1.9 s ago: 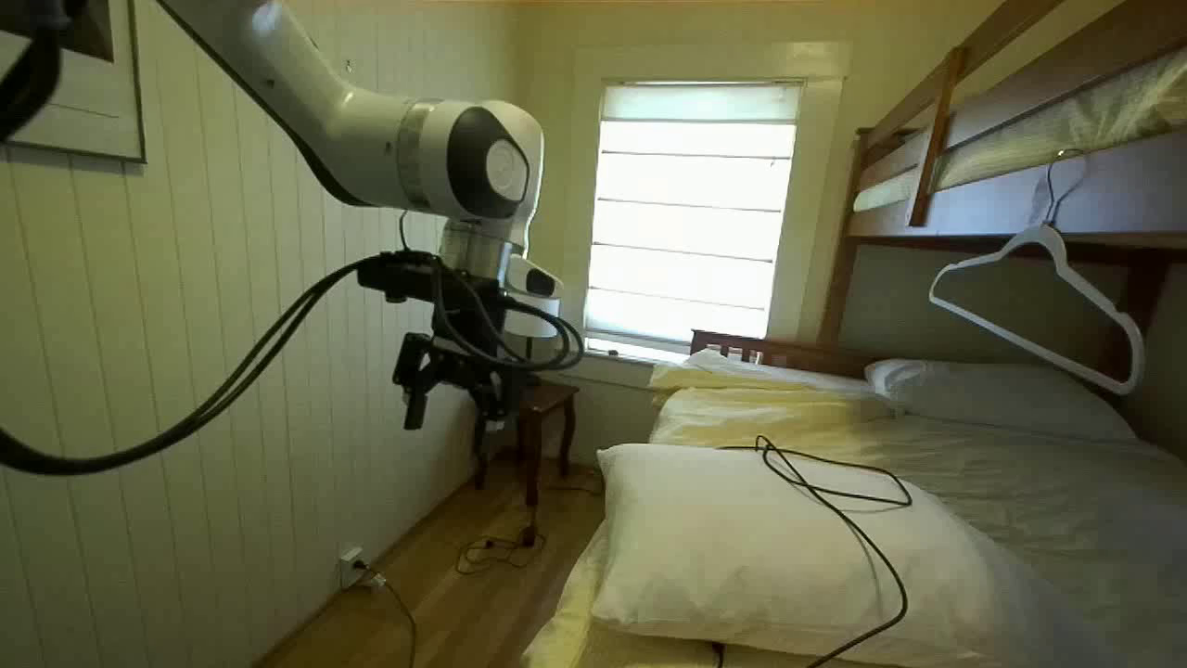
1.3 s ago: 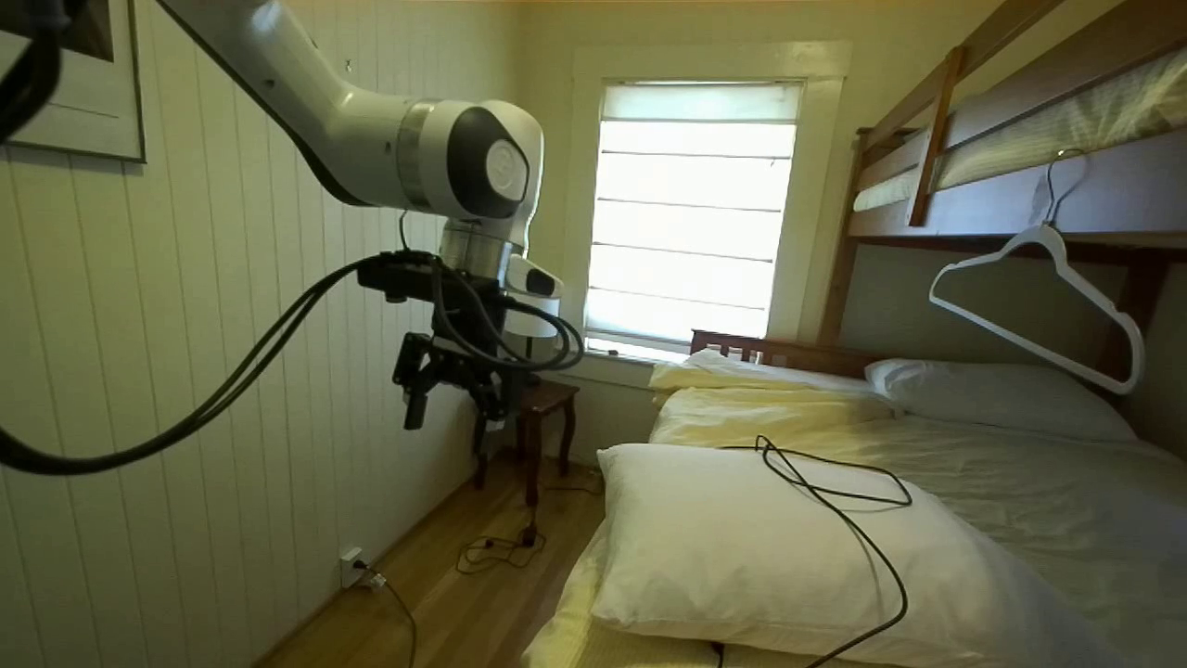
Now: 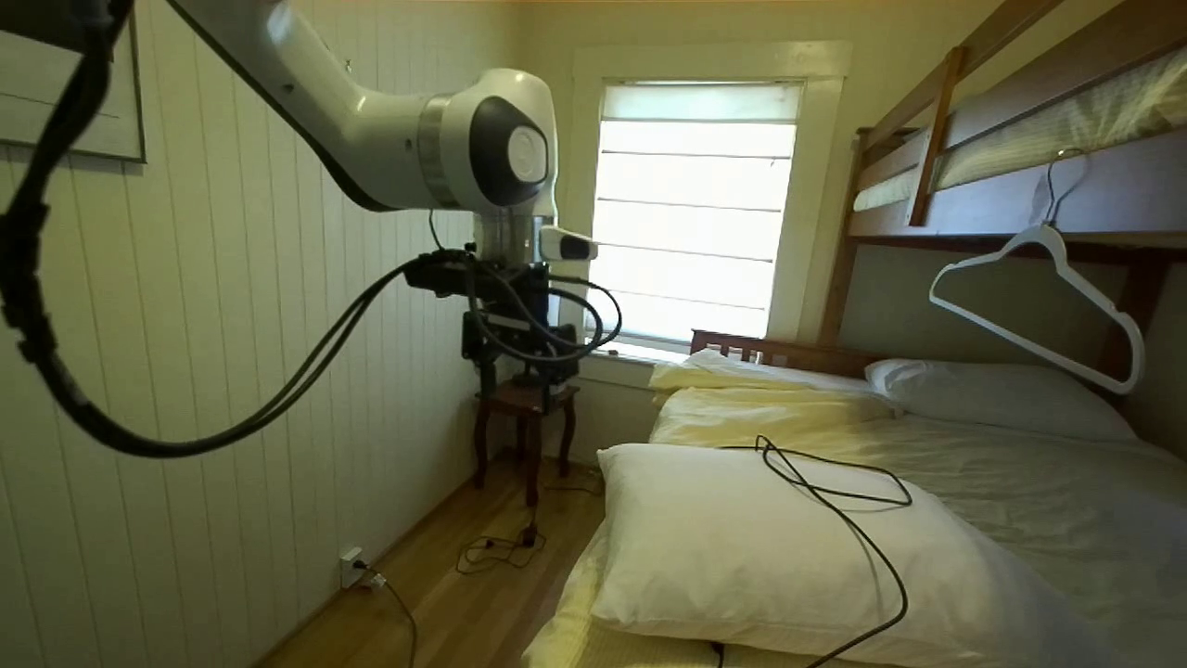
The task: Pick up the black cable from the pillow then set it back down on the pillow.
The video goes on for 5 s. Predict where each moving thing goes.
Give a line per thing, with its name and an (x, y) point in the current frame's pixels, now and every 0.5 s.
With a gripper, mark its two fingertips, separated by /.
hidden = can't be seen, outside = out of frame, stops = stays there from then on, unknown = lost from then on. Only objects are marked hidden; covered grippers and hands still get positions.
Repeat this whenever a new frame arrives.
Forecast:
gripper: (554, 410)/(497, 395) (704, 363)/(647, 361) (761, 362)/(708, 362) (762, 362)/(710, 361) (811, 327)/(759, 332) (863, 329)/(805, 347) (858, 340)/(801, 360) (834, 395)/(780, 419) (807, 422)/(754, 441) (812, 431)/(761, 452) (824, 441)/(776, 462)

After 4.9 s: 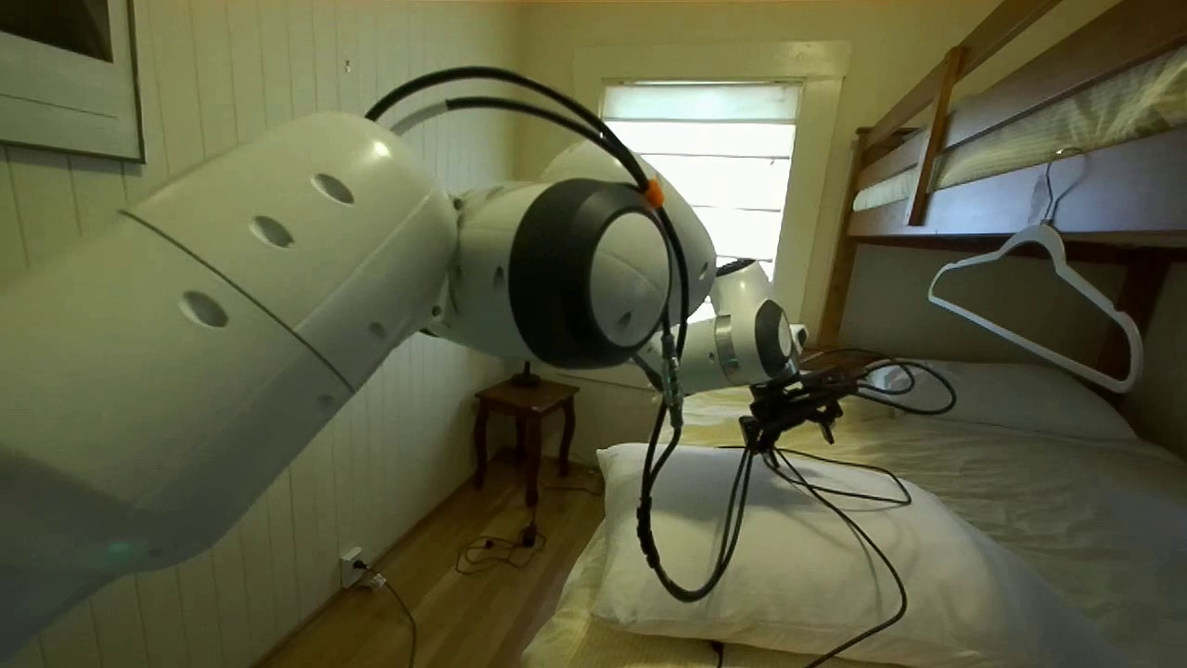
black cable: (835, 529) (835, 529) (835, 529) (835, 529) (835, 530) (836, 532) (837, 528) (834, 512) (832, 503) (829, 493) (825, 464)
gripper: (827, 440)/(778, 463) (813, 442)/(764, 460) (823, 443)/(772, 459) (833, 446)/(782, 462) (827, 458)/(782, 472) (817, 466)/(799, 470) (798, 475)/(795, 475) (816, 409)/(812, 409) (816, 379)/(813, 380) (816, 379)/(813, 380) (827, 308)/(824, 308)

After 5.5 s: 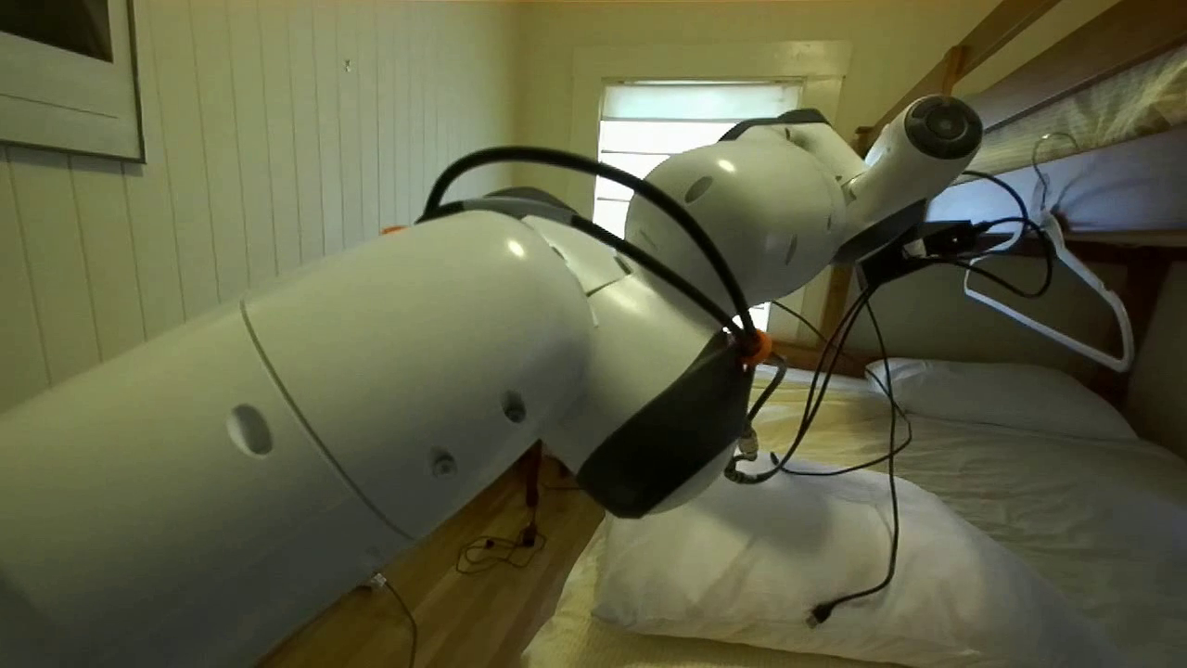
black cable: (838, 438) (833, 410) (798, 379) (760, 355) (789, 334) (844, 304) (816, 350) (788, 354) (783, 353) (823, 401) (824, 421)
gripper: (844, 246)/(841, 247) (826, 226)/(823, 227) (740, 182)/(738, 183) (729, 175)/(727, 177) (772, 151)/(770, 153) (840, 82)/(838, 85) (789, 155)/(787, 158) (734, 178)/(732, 180) (726, 214)/(721, 217) (763, 254)/(739, 270) (767, 283)/(734, 304)

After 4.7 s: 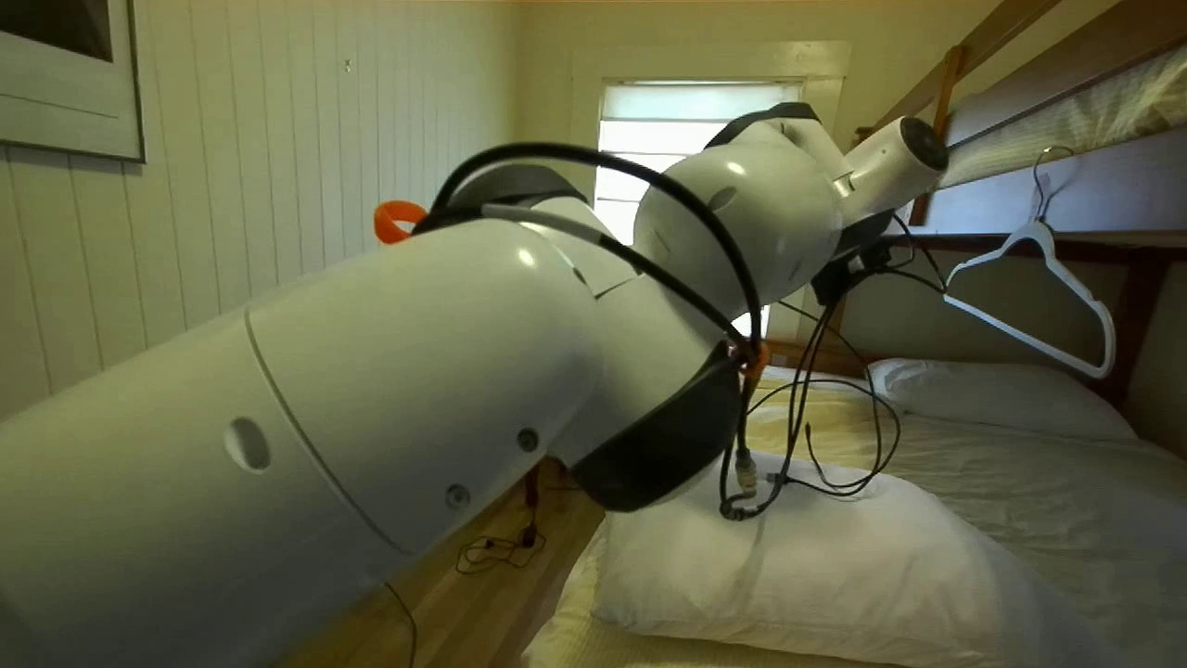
black cable: (825, 408) (824, 433) (810, 442) (795, 450) (783, 456) stops
gripper: (768, 266)/(737, 287) (793, 310)/(760, 331) (797, 350)/(762, 368) (836, 322)/(793, 344) (831, 312)/(784, 331) (828, 363)/(780, 378) (804, 392)/(756, 403) (808, 395)/(759, 404) (835, 445)/(779, 447) (827, 456)/(773, 451) (836, 448)/(782, 442)

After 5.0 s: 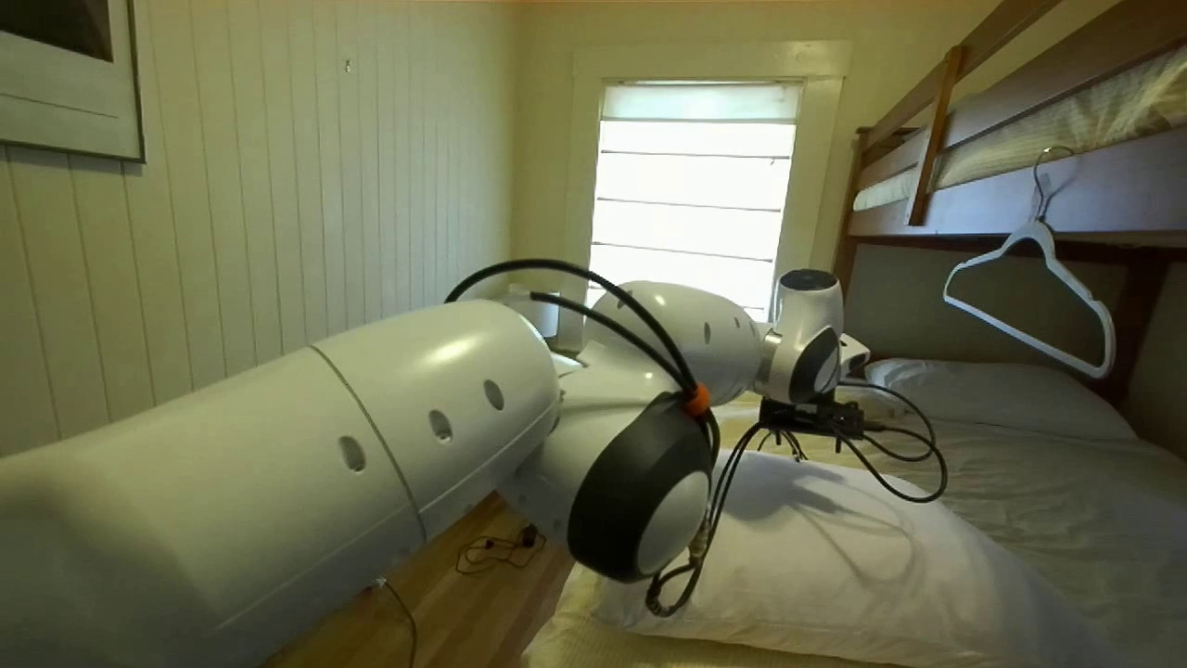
black cable: (783, 456) (783, 456) (783, 456) (783, 456) (785, 456) (788, 438) (798, 430) (789, 427) (792, 431) (794, 436) (784, 434)
gripper: (836, 448)/(782, 442) (825, 439)/(775, 428) (814, 461)/(767, 446) (810, 466)/(783, 456) (801, 463)/(798, 462) (819, 395)/(816, 395) (849, 383)/(846, 383) (839, 354)/(835, 354) (885, 383)/(881, 384) (824, 383)/(820, 384) (812, 381)/(808, 382)

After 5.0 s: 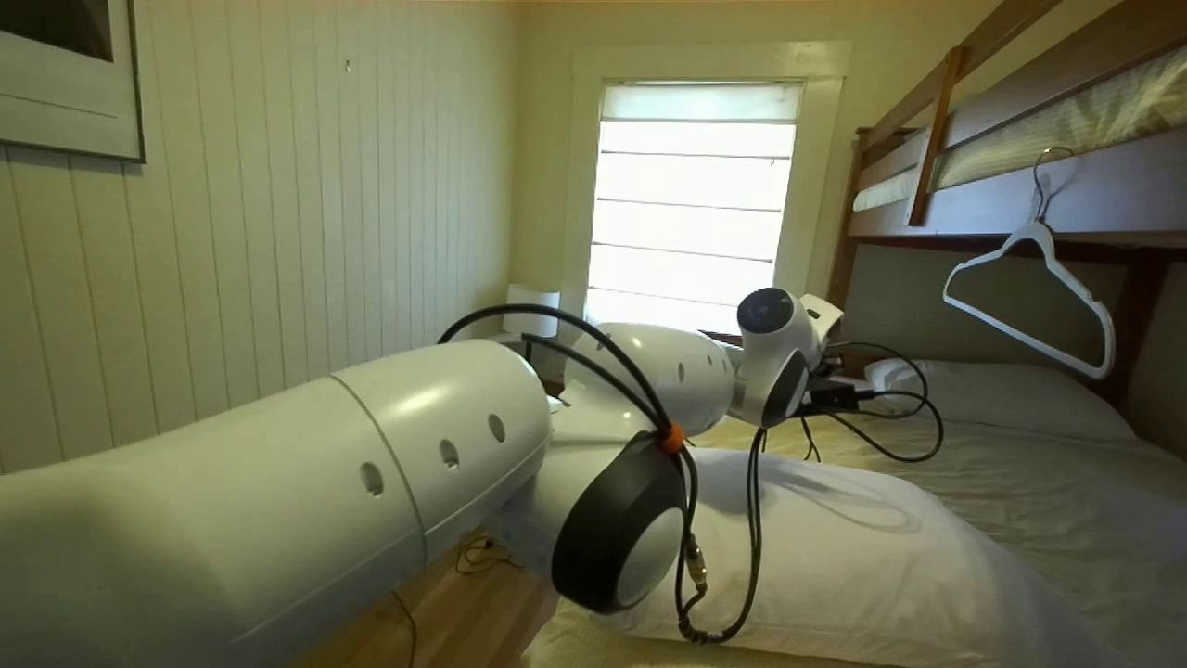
black cable: (784, 434) (751, 434) (766, 431) (784, 428) (795, 429) (790, 432) (787, 437) (764, 427) hidden hidden hidden
gripper: (812, 381)/(808, 382) (763, 400)/(760, 401) (789, 389)/(786, 390) (839, 355)/(835, 356) (871, 338)/(867, 339) (855, 320)/(851, 320) (835, 325)/(832, 325) (790, 303)/(786, 302) (861, 401)/(857, 399) (893, 444)/(889, 443) (866, 419)/(862, 418)

